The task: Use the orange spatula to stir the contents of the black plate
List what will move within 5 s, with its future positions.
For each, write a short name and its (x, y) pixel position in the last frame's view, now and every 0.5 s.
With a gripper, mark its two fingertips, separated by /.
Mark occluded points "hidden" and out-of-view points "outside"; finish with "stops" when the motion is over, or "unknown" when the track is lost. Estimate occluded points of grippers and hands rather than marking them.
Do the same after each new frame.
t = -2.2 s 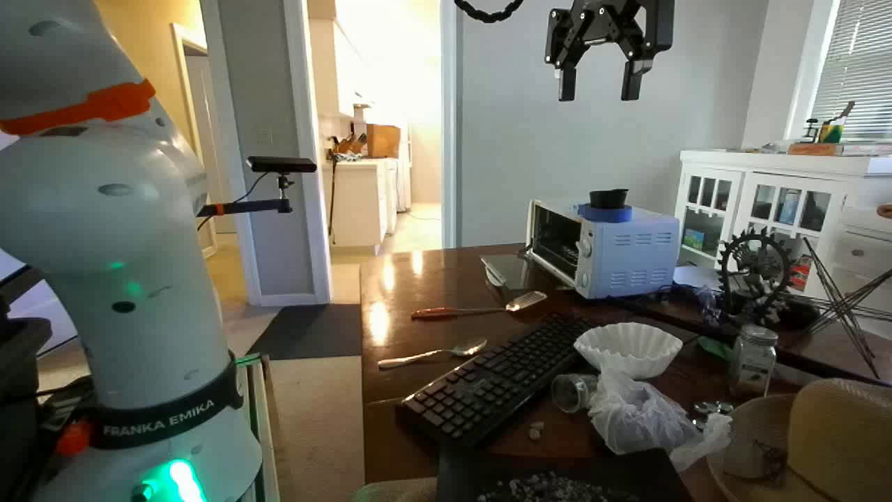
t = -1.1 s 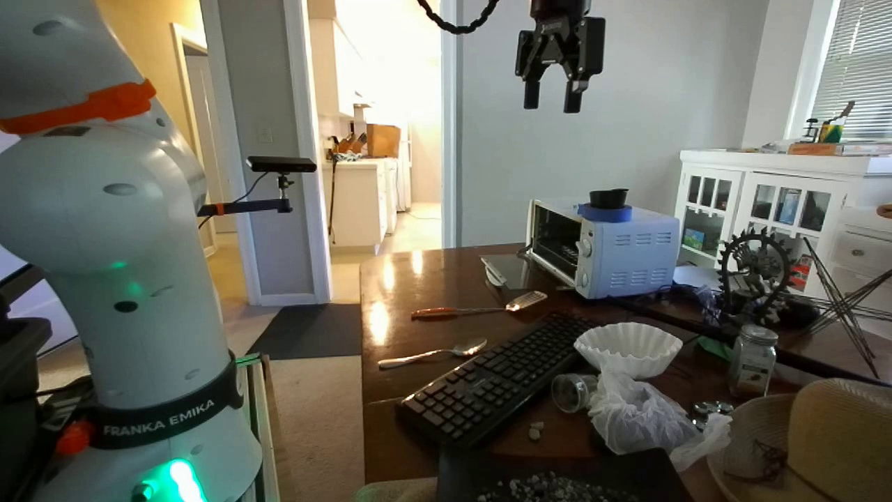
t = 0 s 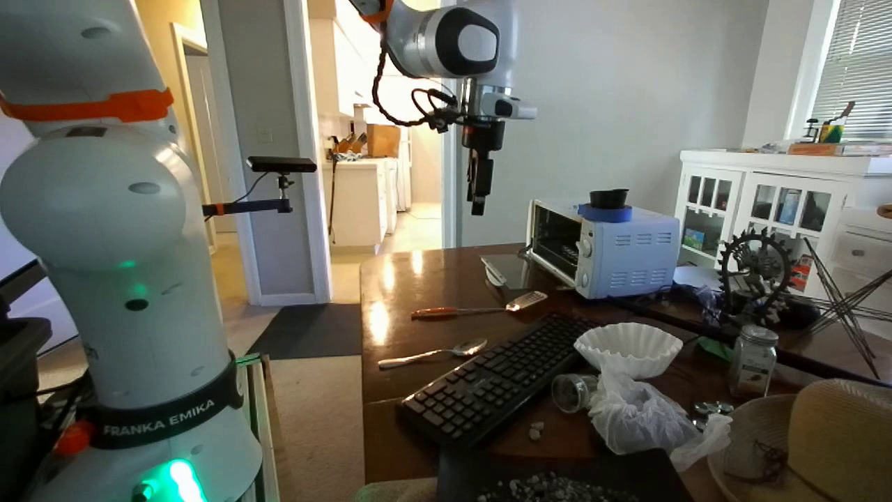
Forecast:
gripper: (478, 215)/(472, 203) (465, 250)/(459, 236) (469, 259)/(461, 247) (459, 265)/(449, 253) (447, 277)/(437, 265) (441, 297)/(433, 281) (440, 309)/(433, 293) (439, 315)/(433, 301) (439, 316)/(433, 303) stops

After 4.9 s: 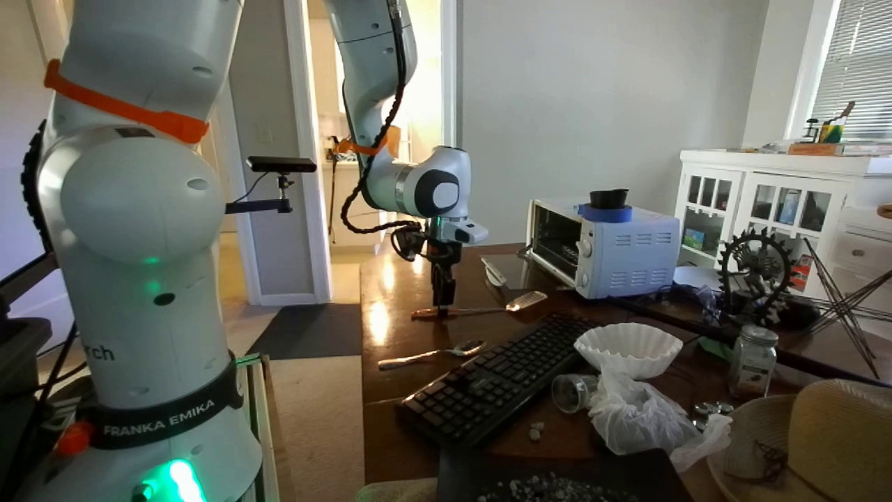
orange-handled metal spatula: (481, 308) (481, 308) (480, 308) (470, 306) (459, 309) (448, 297) (438, 285) (434, 265) (422, 253) (420, 268) (418, 288)
gripper: (443, 316)/(438, 305) (442, 317)/(438, 309) (441, 314)/(439, 311) (430, 310)/(428, 306) (414, 315)/(413, 310) (402, 298)/(401, 294) (392, 275)/(392, 271) (396, 256)/(395, 252) (381, 240)/(381, 237) (366, 253)/(367, 248) (362, 269)/(363, 260)

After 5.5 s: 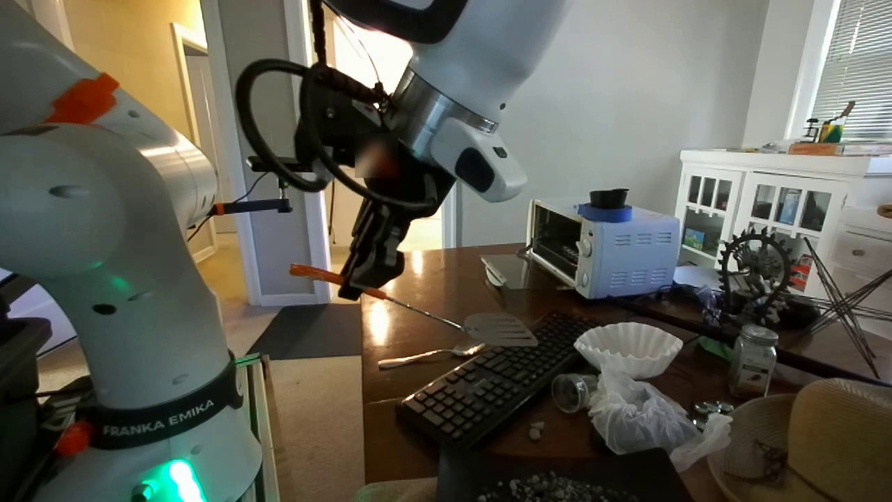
orange-handled metal spatula: (417, 310) (399, 334) (380, 361) (374, 371) (374, 371) (377, 374) (374, 387) (369, 405) (365, 415) (364, 422) (365, 433)
gripper: (346, 299)/(346, 286) (324, 320)/(326, 304) (296, 354)/(301, 336) (296, 354)/(301, 337) (297, 354)/(302, 337) (300, 357)/(305, 339) (297, 370)/(302, 351) (286, 390)/(292, 370) (284, 404)/(290, 382) (282, 419)/(287, 395) (279, 433)/(284, 408)

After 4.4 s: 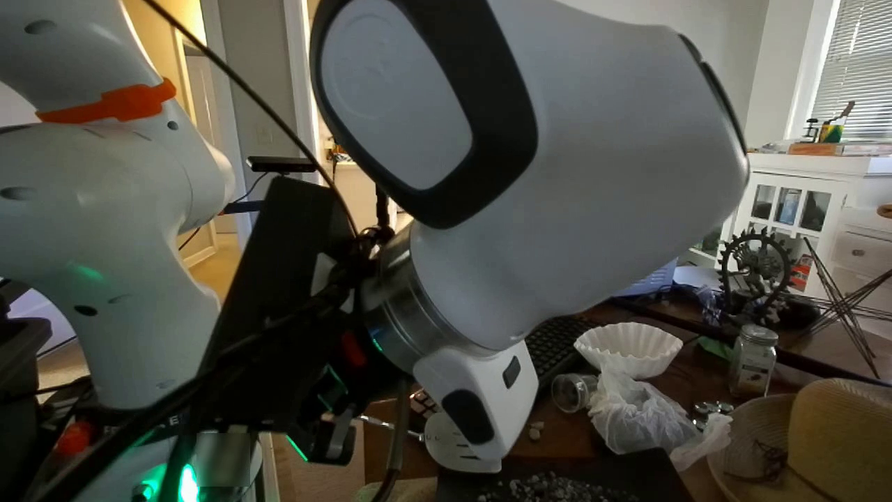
orange-handled metal spatula: (364, 420) (365, 430) (365, 447) (374, 459) (384, 466) (393, 470) (398, 468) (402, 464) (416, 466) (430, 474) (445, 478)
gripper: (283, 416)/(288, 393) (280, 430)/(285, 405) (279, 445)/(285, 419) (281, 465)/(288, 437) (290, 469)/(297, 442) (296, 465)/(304, 438) (301, 462)/(308, 437) (309, 454)/(316, 431) (324, 455)/(330, 432) (340, 467)/(345, 443) (354, 469)/(358, 446)

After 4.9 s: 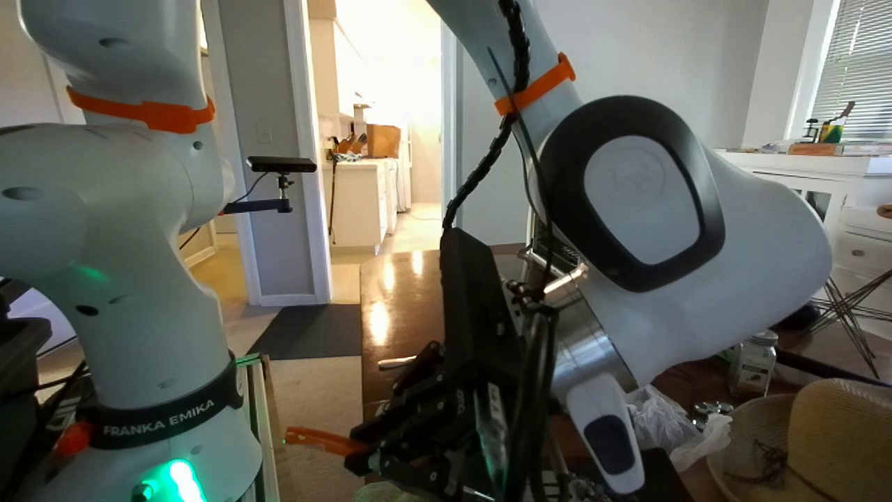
orange-handled metal spatula: (442, 478) (452, 477) (460, 472) (470, 479) (469, 487) (470, 487) (476, 480) (475, 467) (478, 461) (485, 458) (491, 455)
gripper: (351, 469)/(355, 446) (361, 467)/(364, 445) (372, 463)/(375, 442) (384, 473)/(386, 453) (382, 488)/(385, 467) (381, 492)/(384, 471) (384, 479)/(386, 459) (386, 455)/(388, 437) (385, 439)/(387, 421) (384, 434)/(387, 416) (399, 435)/(401, 417)

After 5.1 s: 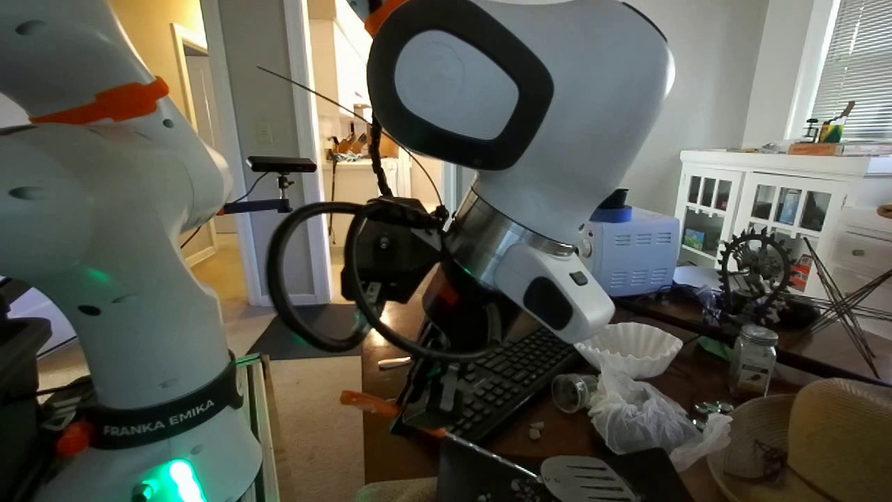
orange-handled metal spatula: (492, 455) (503, 448) (514, 442) (494, 450) (474, 458) (472, 445) (507, 391) (524, 345) (486, 337) (436, 324) (408, 273)
gripper: (400, 434)/(402, 416) (412, 422)/(413, 404) (413, 424)/(414, 405) (396, 426)/(397, 407) (353, 441)/(353, 422) (356, 443)/(353, 426) (411, 376)/(398, 373) (462, 294)/(442, 304) (424, 299)/(409, 307) (347, 288)/(341, 286) (349, 228)/(343, 225)

